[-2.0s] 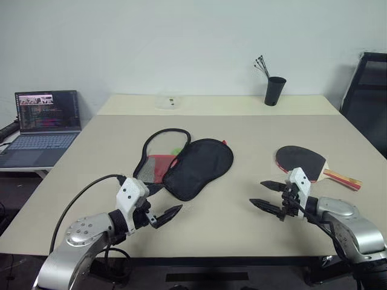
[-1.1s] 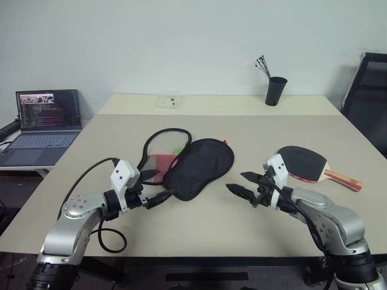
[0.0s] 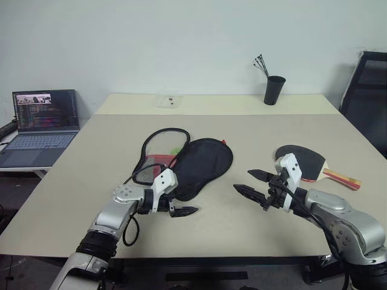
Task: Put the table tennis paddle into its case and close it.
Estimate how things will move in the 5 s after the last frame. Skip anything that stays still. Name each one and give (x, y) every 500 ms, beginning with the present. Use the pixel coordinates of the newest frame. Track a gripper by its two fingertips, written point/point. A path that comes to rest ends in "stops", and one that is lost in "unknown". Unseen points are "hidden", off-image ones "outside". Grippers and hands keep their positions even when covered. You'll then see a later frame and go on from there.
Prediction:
black and red paddle case: (184, 163) (187, 166) (188, 166) (188, 166) (188, 166) (189, 166) (202, 160) (212, 159) stops
green ring zipper pull: (178, 152) (179, 152) (180, 152) (180, 152) (181, 153) (180, 153) (188, 150) (193, 148) stops
left gripper: (183, 191)/(198, 209) (197, 199)/(199, 201) (218, 193)/(220, 196) (202, 189)/(211, 199) (197, 188)/(209, 202) (198, 193)/(201, 196) (216, 183)/(218, 186) (228, 181)/(232, 186) (222, 171)/(233, 183) (181, 163)/(197, 178) (166, 156)/(183, 169)
right gripper: (247, 171)/(233, 185) (249, 170)/(235, 185) (256, 167)/(241, 182) (261, 171)/(246, 185) (260, 171)/(245, 185) (261, 170)/(245, 184) (261, 169)/(246, 182) (264, 169)/(249, 183) (262, 168)/(247, 182) (250, 164)/(233, 174) (242, 167)/(229, 178)

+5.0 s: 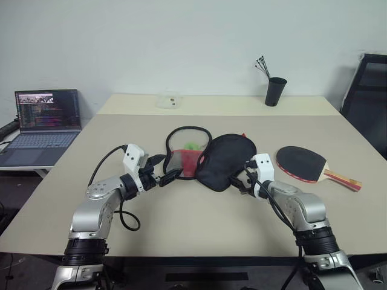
black and red paddle case: (210, 158) (207, 156) (210, 159) (220, 168) (226, 169) (226, 169) (226, 169) (226, 169) (226, 169) (227, 170) (220, 170)
left gripper: (166, 156)/(183, 169) (171, 155)/(187, 169) (181, 156)/(195, 173) (190, 157)/(203, 176) (204, 158)/(216, 178) (215, 157)/(229, 177) (227, 155)/(237, 178) (227, 156)/(237, 179) (226, 156)/(236, 179) (221, 156)/(231, 178) (220, 157)/(231, 180)
right gripper: (242, 167)/(229, 178) (224, 169)/(213, 178) (237, 179)/(233, 182) (262, 180)/(260, 182) (265, 178)/(262, 181) (291, 164)/(273, 175) (342, 161)/(321, 174) (349, 173)/(332, 184) (349, 176)/(333, 185) (349, 183)/(337, 190) (336, 183)/(326, 189)

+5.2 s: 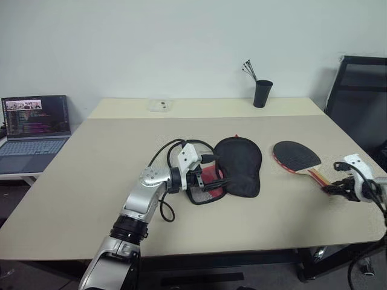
black and red paddle case: (217, 170) (214, 170) (213, 170) (212, 170) (214, 169) (214, 169) (214, 169) (213, 169) (213, 169) (217, 167) (229, 162)
table tennis paddle: (301, 161) (299, 160) (295, 159) (292, 156) (254, 143) (242, 147) (238, 155) (237, 159) (237, 159) (240, 159) (244, 159)
green ring zipper pull: hidden (184, 151) (183, 151) (182, 151) (186, 149) (186, 149) (185, 149) (185, 149) (185, 149) (188, 148) (192, 148)
left gripper: (220, 157)/(230, 180) (218, 158)/(228, 181) (217, 159)/(227, 181) (216, 161)/(226, 183) (213, 164)/(223, 187) (212, 165)/(223, 188) (212, 165)/(223, 188) (192, 166)/(204, 186) (172, 171)/(180, 182) (175, 170)/(178, 174) (206, 157)/(208, 160)
right gripper: (330, 184)/(321, 189) (316, 176)/(304, 181) (308, 171)/(298, 174) (304, 168)/(296, 170) (265, 158)/(258, 160) (251, 161)/(245, 163) (246, 169)/(239, 171) (239, 161)/(222, 169) (237, 158)/(219, 171) (242, 159)/(227, 177) (256, 160)/(241, 178)

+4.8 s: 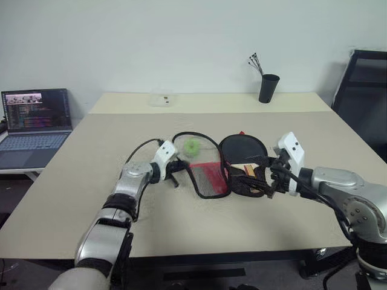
black and red paddle case: (221, 164) (241, 158) (242, 164) (244, 164) (242, 164) (237, 163) (231, 168) (221, 182) (211, 196) (208, 203) (209, 205)
table tennis paddle: (245, 159) (243, 159) (243, 159) (246, 159) (243, 159) (238, 159) (232, 163) (222, 176) (212, 188) (209, 195) (210, 197)
green ring zipper pull: (192, 147) (192, 148) (192, 148) (195, 149) (193, 149) (188, 150) (184, 152) (179, 155) (175, 157) stops
left gripper: (187, 163)/(189, 165) (235, 149)/(236, 152) (227, 149)/(229, 151) (197, 146)/(198, 149) (199, 147)/(200, 150) (195, 152)/(197, 154) (187, 164)/(188, 166) (182, 180)/(183, 183) (176, 197)/(178, 199) (175, 204)/(176, 206) (178, 204)/(180, 207)
right gripper: (246, 159)/(232, 178) (271, 162)/(254, 178) (276, 158)/(253, 170) (264, 159)/(250, 169) (263, 159)/(250, 169) (254, 163)/(245, 169) (242, 172)/(238, 175) (232, 187)/(228, 190) (221, 201)/(218, 204) (220, 208)/(217, 211) (222, 210)/(218, 213)

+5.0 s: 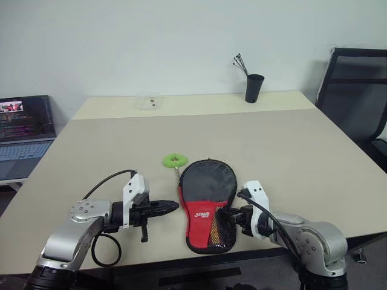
green ring zipper pull: (175, 160) (175, 160) (177, 160) (176, 160) (178, 159) (181, 158) (184, 157) (220, 154) (261, 153) (256, 174) (252, 172)
left gripper: (178, 204)/(180, 207) (174, 180)/(175, 182) (164, 159)/(175, 167) (171, 154)/(182, 160) (180, 159)/(184, 164) (183, 158)/(187, 162) (186, 157)/(190, 160) (220, 154)/(224, 158) (260, 153)/(263, 158) (262, 171)/(265, 175) (239, 144)/(249, 163)
right gripper: (222, 210)/(218, 213) (232, 176)/(213, 190) (211, 181)/(195, 194) (208, 180)/(194, 193) (207, 179)/(194, 189) (204, 187)/(194, 195) (201, 195)/(194, 200) (201, 198)/(195, 203) (200, 202)/(195, 207) (199, 202)/(194, 207) (197, 202)/(191, 208)

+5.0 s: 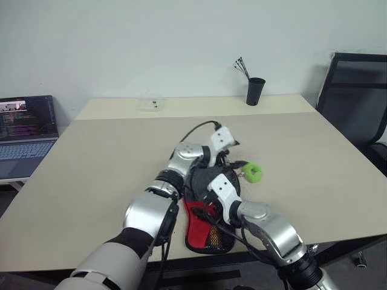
green ring zipper pull: (252, 172) (252, 172) (252, 171) (253, 169) (253, 168) (253, 166) (255, 167) (259, 187) (261, 213) (261, 233) (250, 268)
left gripper: (239, 144)/(249, 163) (221, 150)/(231, 167) (215, 158)/(226, 173) (216, 167)/(226, 178) (216, 169)/(226, 180) (227, 181)/(231, 187) (233, 187)/(236, 190) (233, 187)/(236, 190) (236, 187)/(238, 190) (239, 188)/(241, 192) (239, 188)/(241, 192)
right gripper: (197, 202)/(191, 208) (226, 183)/(214, 197) (247, 171)/(234, 186) (252, 168)/(241, 181) (251, 168)/(244, 176) (253, 167)/(250, 172) (256, 169)/(253, 172) (264, 188)/(261, 192) (265, 216)/(262, 221) (264, 237)/(261, 243) (257, 269)/(253, 277)

